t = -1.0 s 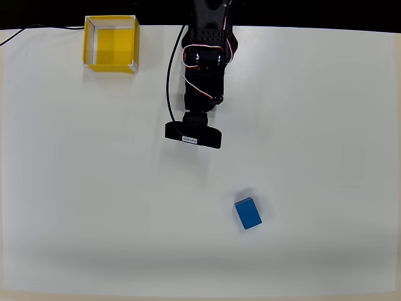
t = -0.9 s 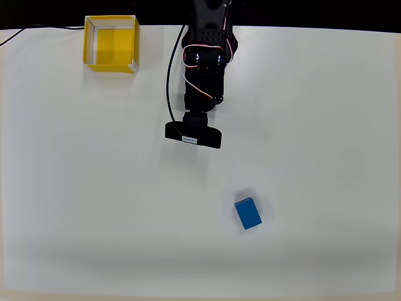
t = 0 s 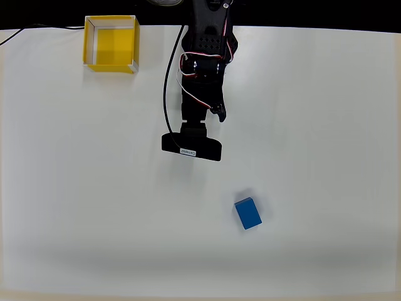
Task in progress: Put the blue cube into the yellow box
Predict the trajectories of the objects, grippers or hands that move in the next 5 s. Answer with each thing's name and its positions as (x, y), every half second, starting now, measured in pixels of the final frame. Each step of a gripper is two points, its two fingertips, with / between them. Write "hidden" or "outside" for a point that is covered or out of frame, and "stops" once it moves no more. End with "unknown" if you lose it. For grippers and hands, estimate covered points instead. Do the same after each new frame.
blue cube: (248, 213) (248, 213) (248, 213) (248, 213) (248, 213) (224, 222) (176, 238) (71, 171) (68, 77) (93, 46) (107, 47)
gripper: (197, 120)/(216, 121) (198, 177)/(231, 179) (223, 209)/(257, 207) (229, 217)/(261, 213) (234, 219)/(258, 216) (231, 222)/(246, 219) (163, 239)/(179, 242) (65, 164)/(78, 177) (68, 68)/(73, 85) (94, 36)/(95, 52) (107, 36)/(106, 52)

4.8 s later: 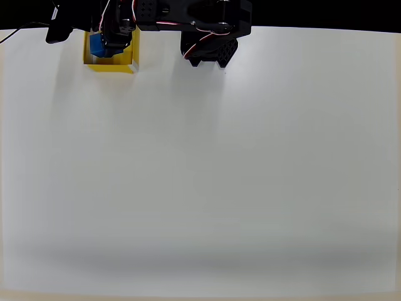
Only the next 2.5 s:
blue cube: (103, 45) (114, 51) (118, 53) stops
gripper: (106, 37)/(105, 52) (105, 34)/(103, 58) (105, 36)/(107, 60) (115, 85)/(129, 108) (179, 123)/(185, 125) (195, 118)/(195, 118)

